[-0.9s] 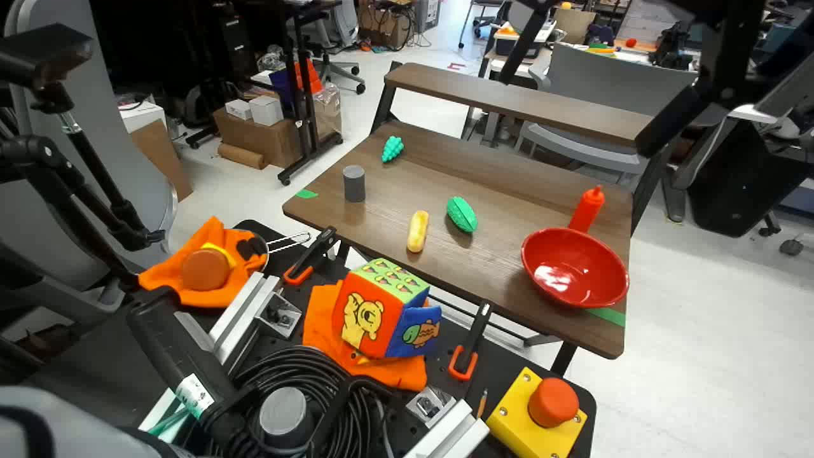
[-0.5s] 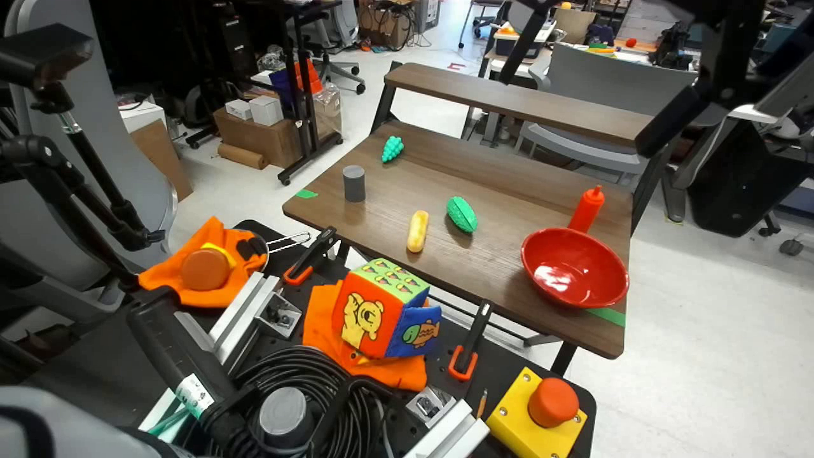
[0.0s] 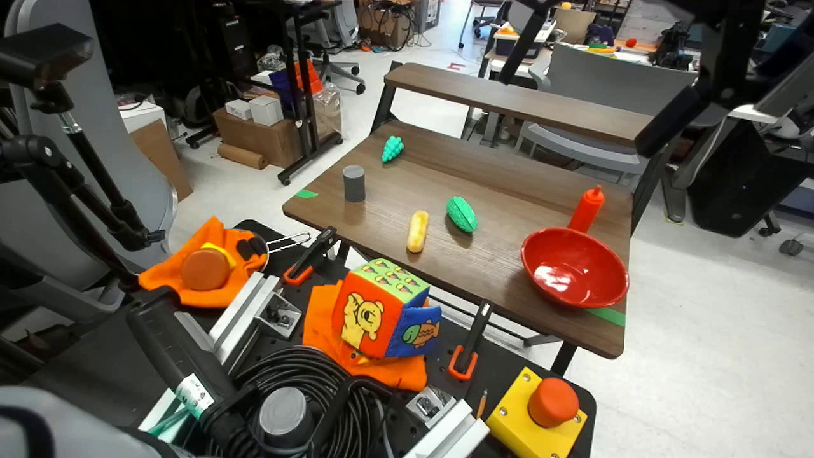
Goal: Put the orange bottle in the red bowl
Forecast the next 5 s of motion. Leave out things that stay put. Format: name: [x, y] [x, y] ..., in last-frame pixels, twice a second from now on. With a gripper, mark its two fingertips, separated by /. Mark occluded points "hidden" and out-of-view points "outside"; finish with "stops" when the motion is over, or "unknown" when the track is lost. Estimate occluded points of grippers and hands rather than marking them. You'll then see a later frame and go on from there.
orange squeeze bottle: [586, 210] [586, 210] [586, 210] [586, 210] [586, 210] [586, 210] [594, 205] [606, 197] [618, 190] [597, 232] [577, 247]
gripper: [644, 150]/[517, 85] [638, 129]/[534, 77] [667, 95]/[590, 65] [662, 140]/[601, 118] [645, 181]/[589, 164] [628, 204]/[575, 187] [600, 214]/[576, 206] [610, 196]/[588, 190] [638, 192]/[611, 185] [616, 238]/[588, 228] [592, 252]/[567, 242]

